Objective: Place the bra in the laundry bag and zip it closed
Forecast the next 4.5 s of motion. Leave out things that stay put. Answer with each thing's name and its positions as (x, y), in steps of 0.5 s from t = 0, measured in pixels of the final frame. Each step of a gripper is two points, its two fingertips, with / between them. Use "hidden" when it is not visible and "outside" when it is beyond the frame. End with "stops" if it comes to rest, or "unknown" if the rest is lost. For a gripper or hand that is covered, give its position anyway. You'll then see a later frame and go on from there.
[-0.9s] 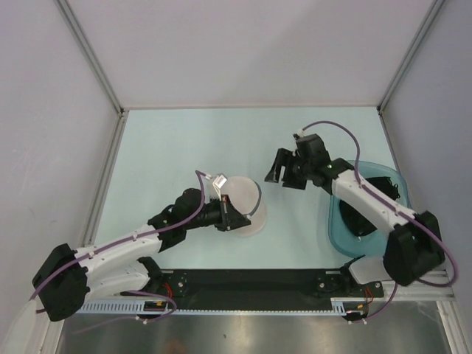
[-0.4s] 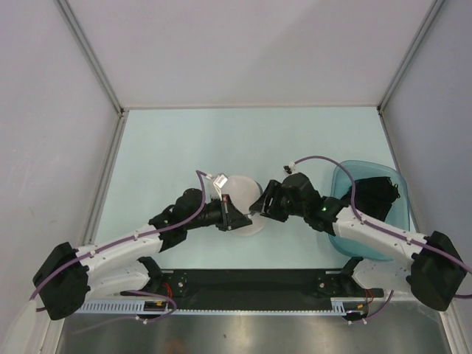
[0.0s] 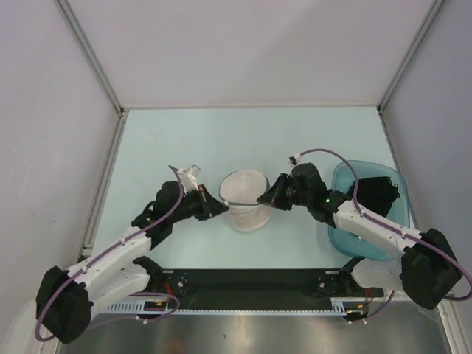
round white mesh laundry bag: (246, 201) (237, 196) (238, 197) (239, 196) (237, 192) (233, 192) (235, 195) (236, 192) (240, 195) (242, 196)
robot's left gripper: (228, 208)/(228, 208) (234, 218)/(234, 218) (243, 217)/(243, 217) (243, 218)/(243, 218) (216, 203)/(216, 203) (234, 210)/(234, 210) (239, 211)/(239, 211) (211, 200)/(211, 200) (206, 198)/(217, 197) (225, 220)/(235, 231)
robot's right gripper: (259, 200)/(259, 200) (249, 179)/(253, 180) (254, 203)/(272, 207) (249, 208)/(249, 208) (254, 194)/(254, 194) (246, 186)/(265, 190) (242, 202)/(253, 206) (252, 193)/(252, 193) (259, 190)/(279, 195) (281, 211)/(299, 212)

